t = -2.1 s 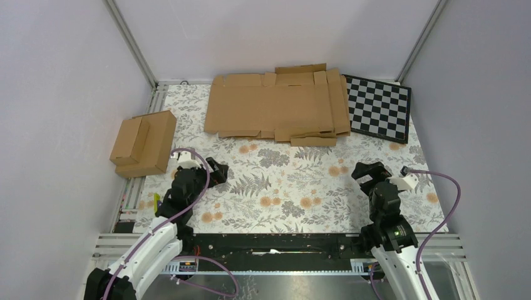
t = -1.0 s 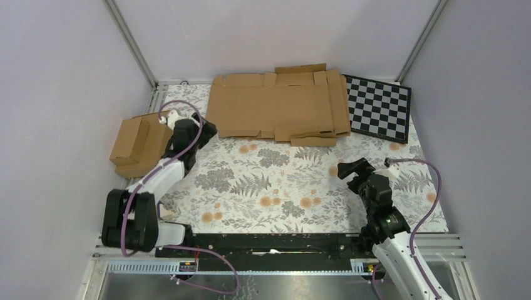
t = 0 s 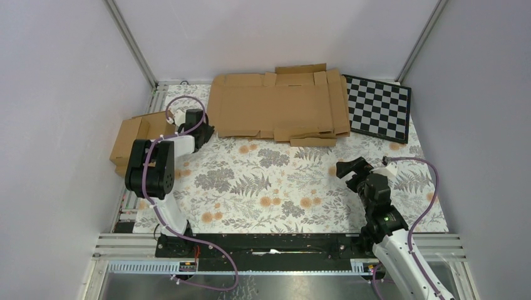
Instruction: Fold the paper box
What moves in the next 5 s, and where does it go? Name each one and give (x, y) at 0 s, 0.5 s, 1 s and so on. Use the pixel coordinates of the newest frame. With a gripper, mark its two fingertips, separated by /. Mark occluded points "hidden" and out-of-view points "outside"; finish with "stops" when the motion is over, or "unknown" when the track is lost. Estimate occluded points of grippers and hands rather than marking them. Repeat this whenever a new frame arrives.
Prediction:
brown cardboard box blank: (275, 105) (269, 103) (261, 99) (253, 103) (247, 123) (255, 139) (253, 139) (247, 140) (243, 143) (261, 164) (270, 168)
robot's left gripper: (210, 130)/(211, 130) (207, 110)/(207, 110) (200, 99)/(200, 99) (194, 90)/(194, 90) (188, 125)/(188, 125) (219, 164)/(219, 164) (219, 171)/(219, 171) (213, 177)/(220, 177) (198, 180)/(217, 171) (186, 168)/(207, 156) (193, 178)/(211, 163)
robot's right gripper: (338, 163)/(353, 175) (331, 147)/(349, 157) (317, 134)/(336, 143) (303, 128)/(321, 136) (302, 136)/(319, 145) (306, 159)/(322, 168) (306, 138)/(323, 147) (294, 129)/(307, 132) (298, 141)/(298, 141) (322, 166)/(322, 166) (340, 169)/(340, 169)

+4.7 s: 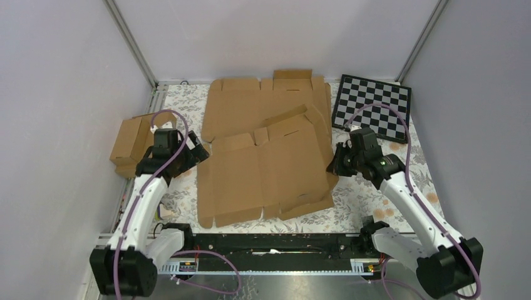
brown cardboard box blank: (266, 171) (271, 166) (276, 162) (278, 158) (274, 157) (265, 160) (267, 164) (270, 162) (267, 163) (267, 168) (267, 161)
robot's left gripper: (187, 166)/(207, 154) (197, 185)/(213, 170) (213, 167)/(226, 156) (228, 148)/(228, 148) (223, 142)/(223, 142) (217, 149)/(218, 149) (219, 154)/(219, 154) (221, 154)/(224, 154) (219, 145)/(226, 145) (213, 141)/(214, 141) (209, 136)/(209, 136)
robot's right gripper: (328, 169)/(328, 169) (342, 169)/(342, 169) (343, 170)/(343, 170) (338, 167)/(342, 167) (324, 161)/(341, 164) (324, 149)/(346, 155) (320, 145)/(339, 151) (326, 145)/(326, 145) (326, 142)/(326, 142) (327, 143)/(327, 143) (327, 130)/(330, 129)

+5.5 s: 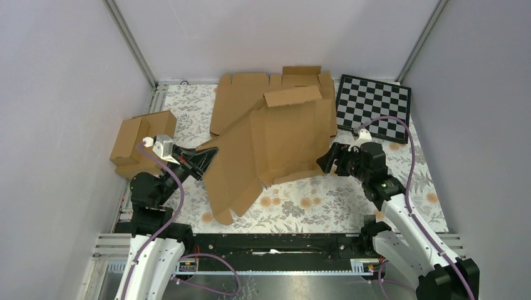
brown cardboard box blank: (266, 149) (267, 149) (266, 150) (264, 152) (264, 153) (262, 152) (261, 152) (261, 153) (260, 154) stops
robot's right gripper: (317, 160)/(334, 161) (321, 155)/(342, 158) (315, 141)/(334, 142) (298, 164)/(316, 160) (297, 178)/(317, 171) (291, 188)/(309, 175) (287, 185)/(306, 174) (281, 178)/(301, 173) (283, 190)/(302, 180) (285, 194)/(303, 181) (278, 180)/(297, 174)

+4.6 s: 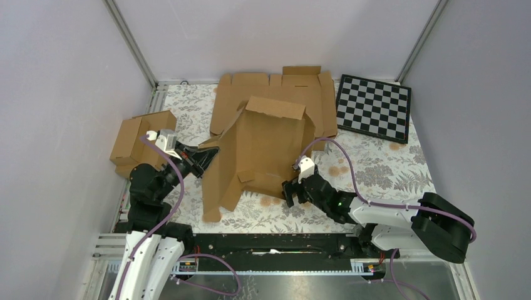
brown cardboard box blank: (259, 153) (257, 158) (260, 158) (262, 158) (265, 157) (265, 158) (266, 161) stops
robot's left gripper: (219, 146)/(219, 146) (224, 154)/(224, 154) (228, 162)/(228, 162) (230, 160)/(230, 160) (236, 153)/(236, 153) (236, 152)/(236, 152) (239, 153)/(239, 153) (249, 154)/(249, 154) (253, 158)/(253, 158) stops
robot's right gripper: (283, 191)/(302, 180) (277, 178)/(297, 172) (282, 180)/(297, 177) (301, 163)/(305, 163) (305, 158)/(309, 159) (288, 164)/(309, 161) (285, 180)/(305, 172) (282, 189)/(301, 180) (280, 197)/(298, 186) (286, 197)/(304, 187) (287, 171)/(300, 167)

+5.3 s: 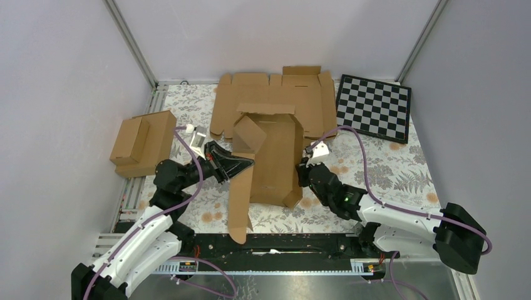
brown cardboard box blank: (266, 162) (283, 136) (285, 136) (285, 138) (284, 138) (283, 137) (282, 134) (281, 132) stops
robot's left gripper: (255, 160)/(255, 160) (259, 132)/(259, 132) (262, 150)/(262, 150) (263, 152)/(263, 152) stops
robot's right gripper: (297, 165)/(297, 165) (321, 138)/(321, 138) (316, 143)/(317, 143) (302, 154)/(313, 151) (294, 169)/(309, 164) (289, 175)/(304, 170) (291, 164)/(306, 161) (288, 157)/(304, 156) (288, 151)/(306, 152) (285, 153)/(305, 153) (284, 148)/(305, 149)

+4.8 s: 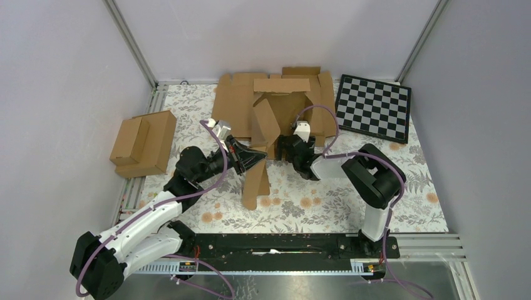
brown cardboard box blank: (277, 130) (279, 131) (280, 133) (281, 134) (280, 134) (280, 134) (280, 135) (279, 136) (278, 139) (271, 156) (267, 162)
robot's left gripper: (267, 153)/(267, 153) (266, 154)/(266, 154) (265, 155)/(265, 155) (263, 154)/(263, 154) (263, 155)/(263, 155) (262, 156)/(262, 156) (259, 156)/(259, 156) (252, 153)/(252, 153) (251, 147)/(251, 147) (247, 127)/(247, 127) (245, 131)/(245, 131)
robot's right gripper: (282, 150)/(303, 150) (289, 150)/(310, 149) (292, 156)/(314, 154) (300, 166)/(304, 165) (277, 155)/(277, 155) (275, 154)/(275, 154) (273, 145)/(291, 136) (309, 127)/(331, 124) (312, 125)/(314, 124) (309, 137)/(323, 142) (305, 154)/(326, 158)

